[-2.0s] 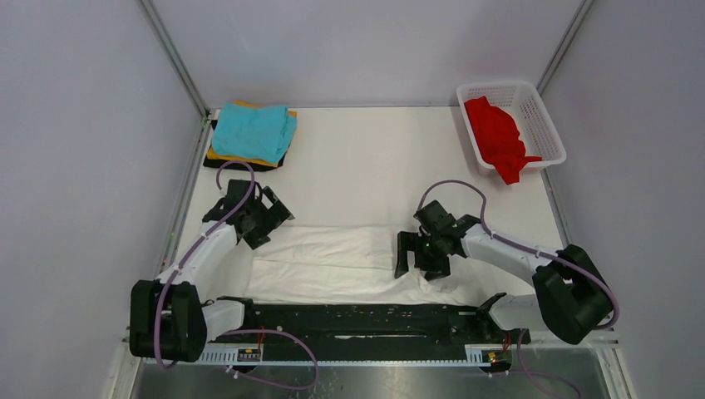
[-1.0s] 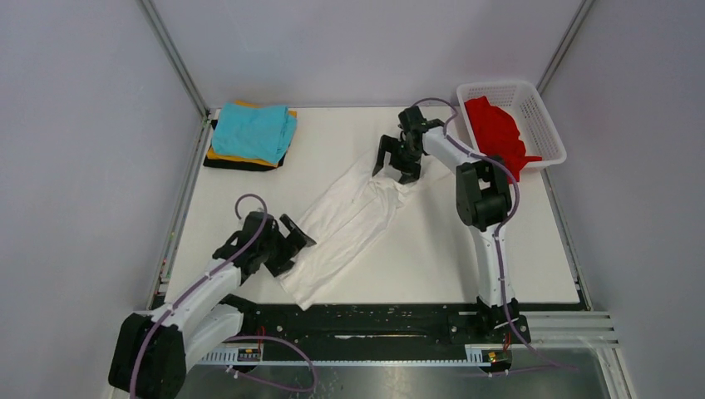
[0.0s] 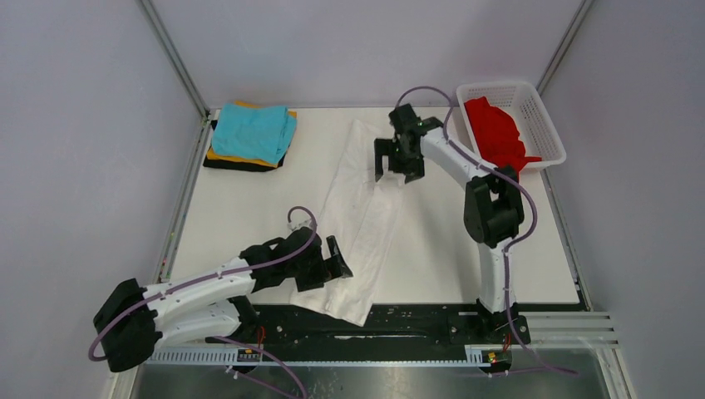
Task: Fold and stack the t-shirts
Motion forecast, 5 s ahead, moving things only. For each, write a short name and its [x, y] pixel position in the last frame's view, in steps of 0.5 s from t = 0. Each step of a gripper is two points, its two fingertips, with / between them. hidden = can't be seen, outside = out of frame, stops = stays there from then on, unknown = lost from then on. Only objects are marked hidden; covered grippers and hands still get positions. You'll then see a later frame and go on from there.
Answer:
white t-shirt: [360, 218] [360, 215] [363, 208] [371, 198] [371, 197] [371, 199] [370, 207] [370, 211] [369, 191] [369, 182] [369, 180]
robot's left gripper: [324, 283]/[351, 273] [288, 259]/[317, 246] [285, 257]/[314, 244] [313, 274]/[338, 268] [326, 282]/[337, 280] [336, 279]/[336, 279] [337, 303]/[338, 303] [345, 283]/[345, 283] [341, 220]/[342, 220] [340, 182]/[341, 182] [337, 178]/[344, 176]
robot's right gripper: [377, 179]/[405, 181] [366, 225]/[393, 224] [377, 198]/[403, 203] [391, 198]/[418, 203] [391, 270]/[417, 274] [393, 284]/[404, 286] [402, 306]/[402, 306] [401, 292]/[401, 292] [396, 236]/[396, 236] [398, 196]/[398, 196] [394, 185]/[397, 186]

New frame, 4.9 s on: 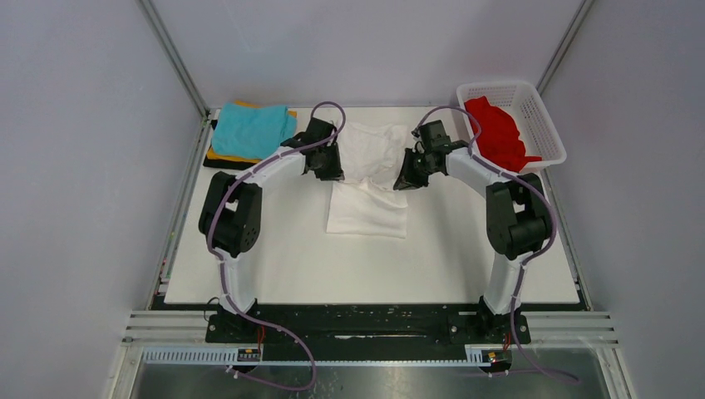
white t-shirt: [369, 180] [369, 179] [369, 179] [369, 179] [371, 192] [376, 225] [372, 234] [371, 224] [379, 215] [382, 211] [382, 211]
robot's left gripper: [339, 178]/[343, 177] [321, 188]/[343, 182] [314, 235]/[336, 228] [329, 230]/[334, 228] [333, 237]/[333, 237] [326, 259]/[326, 259] [321, 234]/[322, 234] [327, 193]/[328, 192] [342, 172]/[343, 172] [337, 162]/[364, 155] [364, 178]/[387, 171]
robot's right gripper: [395, 187]/[397, 188] [393, 182]/[417, 190] [397, 227]/[420, 237] [397, 232]/[408, 236] [402, 240]/[402, 240] [411, 271]/[411, 271] [413, 254]/[413, 254] [415, 218]/[415, 218] [418, 201]/[418, 201] [418, 177]/[437, 194] [392, 183]/[410, 196]

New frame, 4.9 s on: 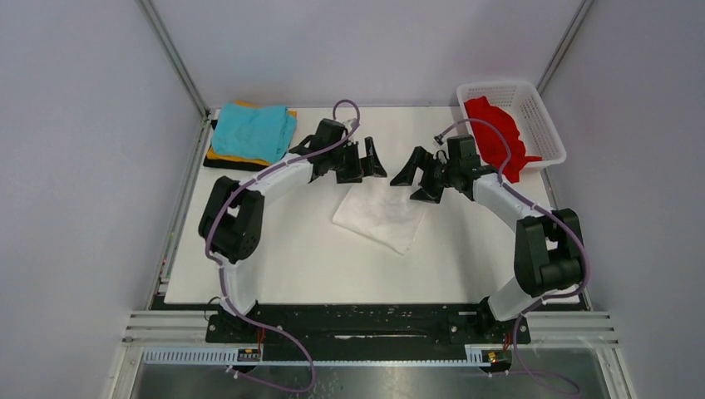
white t-shirt: [382, 211] [383, 213] [385, 219] [387, 223] [387, 223] [387, 223] [387, 222] [386, 220] [347, 185] [294, 144] [266, 120]
robot's left gripper: [362, 179]/[385, 174] [372, 173]/[393, 164] [362, 183]/[384, 172] [354, 204]/[378, 195] [352, 229]/[377, 220] [326, 191]/[355, 182] [338, 215]/[364, 213] [364, 213]/[365, 213] [322, 169]/[323, 170] [277, 123]/[278, 124] [258, 93]/[260, 94]
robot's right gripper: [392, 183]/[411, 196] [398, 180]/[414, 198] [397, 184]/[414, 200] [391, 221]/[409, 232] [393, 230]/[410, 243] [447, 190]/[471, 201] [455, 205]/[483, 219] stops

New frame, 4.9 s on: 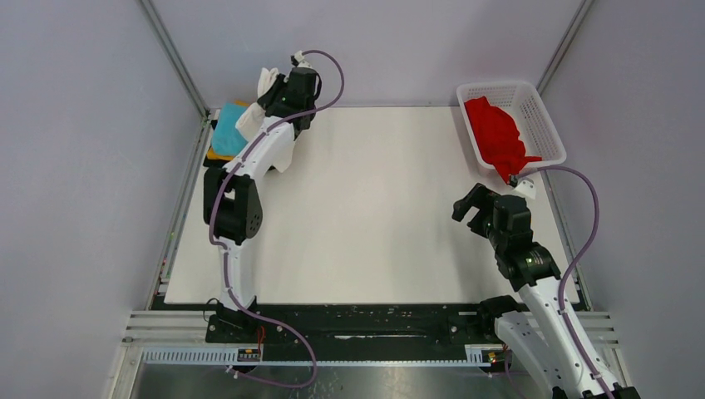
white t-shirt: [268, 121] [263, 116] [256, 120] [248, 126] [248, 129] [248, 130] [247, 130] [246, 130] [248, 132] [253, 138] [258, 142]
teal folded t-shirt: [253, 133] [253, 133] [253, 133] [253, 133] [253, 133] [253, 133] [253, 133] [255, 134] [257, 136] [261, 141] [264, 144]
robot's left gripper: [260, 101]/[261, 102] [255, 84]/[256, 85] [241, 97]/[243, 97] [220, 107]/[227, 109] [212, 117]/[242, 116] [218, 119]/[245, 110] [223, 112]/[244, 96] [220, 113]/[232, 92] [238, 99]/[252, 81] [262, 132]/[273, 113] [273, 140]/[285, 121]
robot's right gripper: [456, 203]/[484, 216] [456, 203]/[484, 216] [457, 203]/[485, 217] [463, 205]/[492, 219] [467, 205]/[497, 219] [468, 205]/[499, 219] [469, 205]/[500, 219] [468, 201]/[498, 215] [468, 198]/[498, 212] [464, 199]/[494, 212] [462, 199]/[492, 212]

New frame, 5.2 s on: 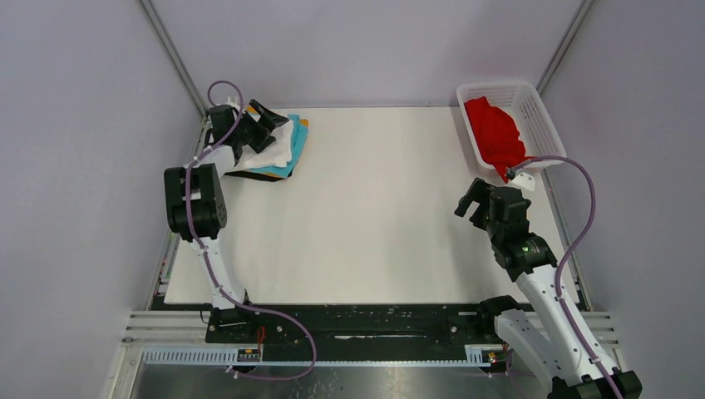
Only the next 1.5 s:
robot's left gripper: [275, 137]/[288, 119] [290, 161]/[304, 144] [285, 153]/[299, 135] [258, 141]/[283, 127]

